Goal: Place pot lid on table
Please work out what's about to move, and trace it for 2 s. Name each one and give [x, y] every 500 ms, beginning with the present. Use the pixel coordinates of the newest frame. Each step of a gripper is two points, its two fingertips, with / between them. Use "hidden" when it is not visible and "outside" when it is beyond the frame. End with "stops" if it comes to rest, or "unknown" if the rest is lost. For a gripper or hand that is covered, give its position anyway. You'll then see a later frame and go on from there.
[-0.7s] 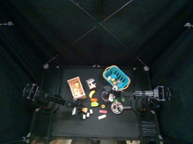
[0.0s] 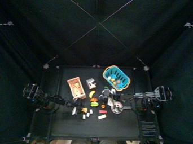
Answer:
glass pot lid: [104, 97] [102, 104] [98, 108] [94, 107] [93, 105]
green toy fruit: [94, 104] [94, 104] [94, 104] [93, 103] [91, 101]
robot's right gripper: [103, 100]/[104, 95] [101, 109]/[102, 105] [99, 113]/[100, 108] [95, 111]/[95, 107] [91, 109]/[92, 104]

